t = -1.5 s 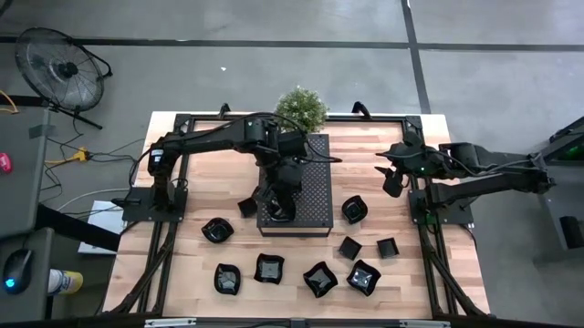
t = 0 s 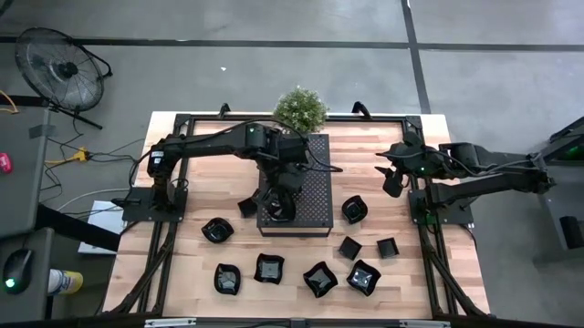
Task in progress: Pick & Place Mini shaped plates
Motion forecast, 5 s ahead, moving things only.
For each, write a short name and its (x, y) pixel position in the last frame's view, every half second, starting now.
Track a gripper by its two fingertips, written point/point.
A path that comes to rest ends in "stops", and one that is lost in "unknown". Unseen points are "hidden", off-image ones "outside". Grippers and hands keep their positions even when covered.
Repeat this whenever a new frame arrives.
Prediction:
robot's left gripper: (286, 190)/(286, 190) (285, 191)/(285, 191) (285, 191)/(284, 193) (287, 185)/(286, 188) (289, 172)/(289, 175) (274, 155)/(275, 158) (261, 164)/(263, 168) (248, 170)/(249, 173) (231, 170)/(232, 173) (227, 171)/(227, 174) (224, 172)/(225, 175)
robot's right gripper: (375, 167)/(380, 155) (375, 167)/(380, 155) (375, 168)/(380, 156) (375, 168)/(380, 156) (378, 173)/(383, 162) (374, 190)/(380, 181) (372, 197)/(378, 190) (371, 199)/(378, 193) (367, 202)/(376, 198) (366, 210)/(376, 207) (361, 212)/(372, 210)

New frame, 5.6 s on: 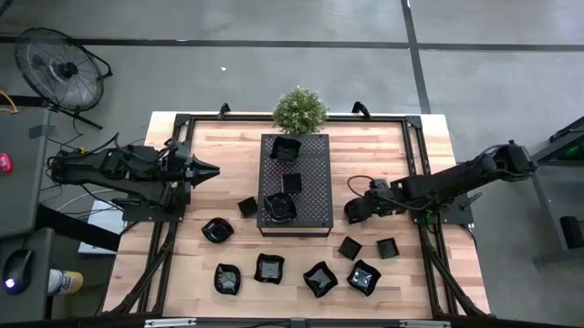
black wavy mini bowl: (357, 210) (356, 210) (356, 210) (359, 206) (361, 201) (364, 197) (354, 180) (345, 164) (324, 159) (304, 153) (295, 151)
robot's left gripper: (220, 170)/(220, 173) (220, 169)/(220, 172) (220, 169)/(220, 172) (220, 169)/(220, 172) (220, 170)/(220, 172) (222, 170)/(223, 173) (230, 167)/(230, 170) (244, 164)/(245, 167) (258, 157)/(261, 165) (265, 147)/(271, 155) (274, 143)/(281, 152)
robot's right gripper: (360, 213)/(370, 213) (359, 213)/(368, 212) (363, 213)/(367, 213) (365, 213)/(365, 213) (368, 210)/(368, 210) (377, 197)/(377, 197) (379, 169)/(379, 169) (358, 160)/(358, 160) (326, 152)/(326, 152) (311, 145)/(311, 145) (309, 142)/(309, 142)

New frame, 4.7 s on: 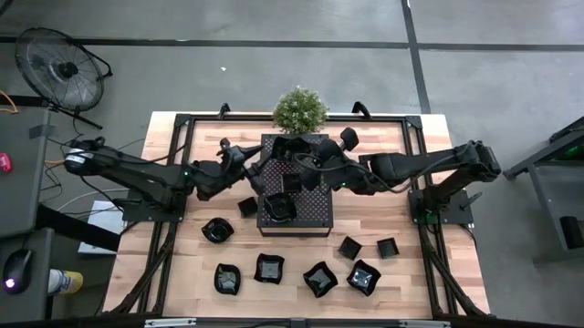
black wavy mini bowl: (296, 151) (294, 150) (293, 151) (292, 152) (291, 153) (284, 153) (275, 163) (272, 178) (273, 188) (270, 192) (272, 194)
robot's left gripper: (265, 146)/(272, 154) (279, 143)/(285, 152) (281, 145)/(287, 153) (282, 147)/(284, 150) (284, 149)/(284, 150) (276, 147)/(276, 147) (264, 155)/(264, 155) (266, 177)/(266, 177) (266, 189)/(266, 189) (258, 195)/(258, 195) (266, 205)/(266, 205)
robot's right gripper: (308, 144)/(308, 144) (309, 141)/(309, 141) (307, 143)/(307, 143) (306, 144)/(306, 144) (296, 156)/(302, 149) (322, 145)/(331, 134) (353, 146)/(363, 134) (354, 167)/(361, 157) (363, 174)/(370, 164) (367, 175)/(374, 164) (369, 176)/(376, 166)

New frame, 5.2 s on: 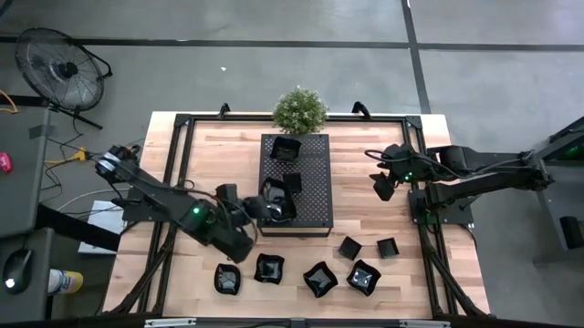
black wavy mini bowl: (274, 193) (287, 199) (283, 193) (281, 196) (279, 202) stops
robot's left gripper: (265, 199)/(265, 199) (276, 204)/(276, 204) (267, 192)/(267, 192) (276, 186)/(276, 186) (282, 186)/(282, 186) (281, 195)/(281, 195) (285, 194)/(285, 194) stops

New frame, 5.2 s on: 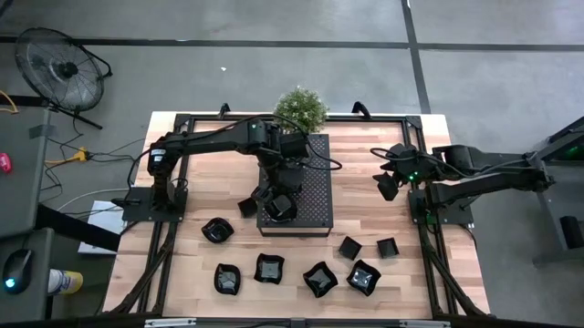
robot's left gripper: (286, 193)/(286, 193) (285, 194)/(285, 194) (286, 198)/(286, 198) (287, 196)/(287, 196) (286, 192)/(283, 195) (293, 179)/(290, 183) (290, 174)/(289, 179) (282, 165)/(282, 170) (268, 175)/(269, 180) (248, 183)/(249, 188) (245, 187)/(246, 192)
robot's right gripper: (373, 177)/(380, 168) (373, 177)/(380, 168) (372, 177)/(379, 168) (372, 178)/(379, 169) (372, 178)/(379, 169) (373, 179)/(380, 171) (375, 184)/(382, 175) (385, 190)/(393, 183) (387, 214)/(395, 209) (381, 235)/(386, 228) (381, 253)/(389, 247)

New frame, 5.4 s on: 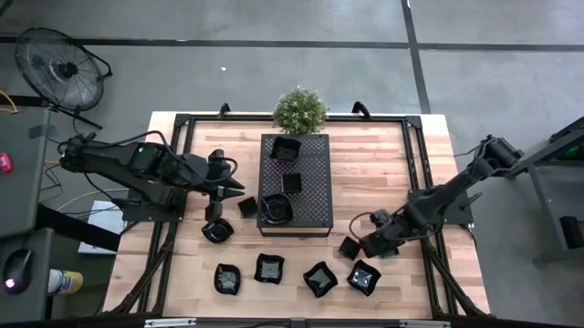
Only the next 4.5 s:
small black square dish: (388, 248) (387, 249) (387, 249) (386, 248) (384, 243) (377, 215) (370, 185) hidden hidden hidden
robot's left gripper: (244, 188)/(244, 193) (239, 187)/(239, 192) (237, 187)/(237, 191) (238, 186)/(237, 191) (238, 186)/(238, 191) (239, 186)/(239, 191) (240, 181)/(240, 186) stops
robot's right gripper: (373, 252)/(383, 248) (372, 252)/(382, 247) (376, 252)/(380, 250) (382, 254)/(382, 254) (388, 248)/(388, 248) (385, 223)/(385, 223) (357, 186)/(357, 186) (314, 174)/(314, 174) (299, 182)/(299, 182) (295, 188)/(295, 188)

